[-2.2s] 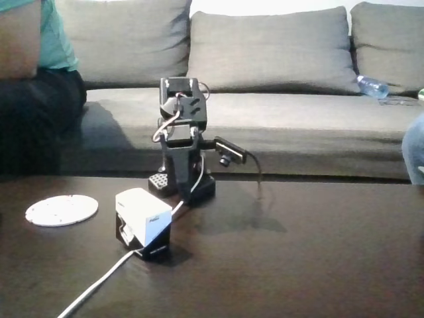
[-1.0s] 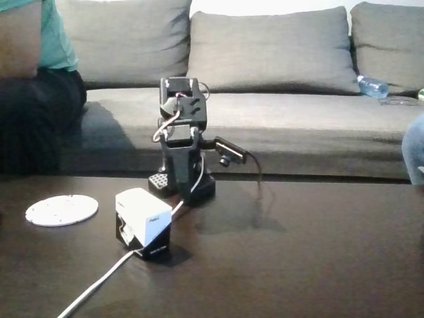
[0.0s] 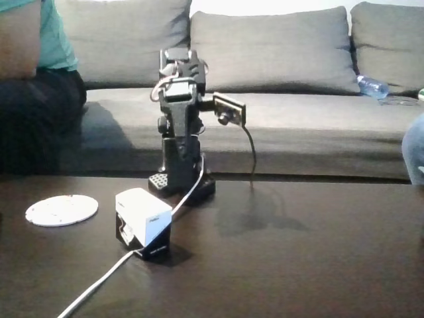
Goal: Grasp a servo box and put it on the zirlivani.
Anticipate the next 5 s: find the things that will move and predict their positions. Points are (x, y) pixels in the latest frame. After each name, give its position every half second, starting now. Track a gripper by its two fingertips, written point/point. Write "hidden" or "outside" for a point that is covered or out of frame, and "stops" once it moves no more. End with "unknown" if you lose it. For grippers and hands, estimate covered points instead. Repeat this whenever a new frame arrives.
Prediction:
gripper: (183, 158)/(183, 158) (151, 135)/(151, 135) (120, 144)/(110, 144) (139, 149)/(111, 147) (145, 166)/(117, 166) (145, 181)/(116, 185) (158, 187)/(132, 194) (156, 187)/(121, 196) (149, 191)/(111, 200) (151, 204)/(114, 215) (149, 207)/(130, 212)

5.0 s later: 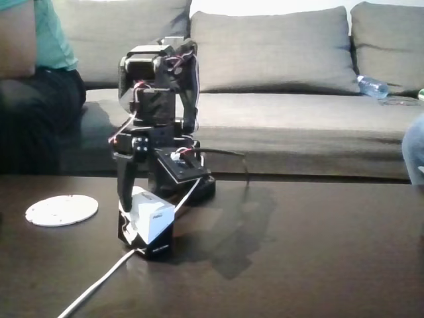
white, blue and black servo box: (146, 222) (147, 201) (107, 164) (69, 155) (54, 162) (61, 178) (68, 188) (63, 189) stops
gripper: (149, 207)/(130, 212) (150, 187)/(132, 193) (112, 147)/(91, 148) (80, 146)/(58, 146) (57, 145)/(35, 143) (66, 167)/(46, 168) (71, 176)/(51, 179) (69, 175)/(42, 180) (69, 174)/(33, 180) (74, 156)/(38, 163) (98, 139)/(92, 139)

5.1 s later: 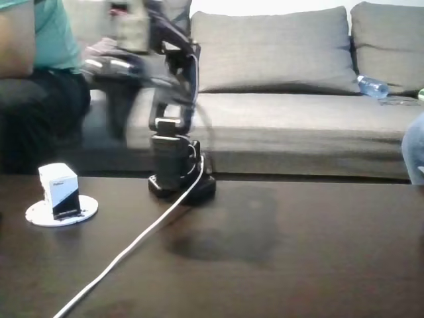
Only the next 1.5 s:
gripper: (122, 143)/(121, 143) (186, 196)/(186, 196) (174, 199)/(174, 199) (174, 199)/(174, 199)

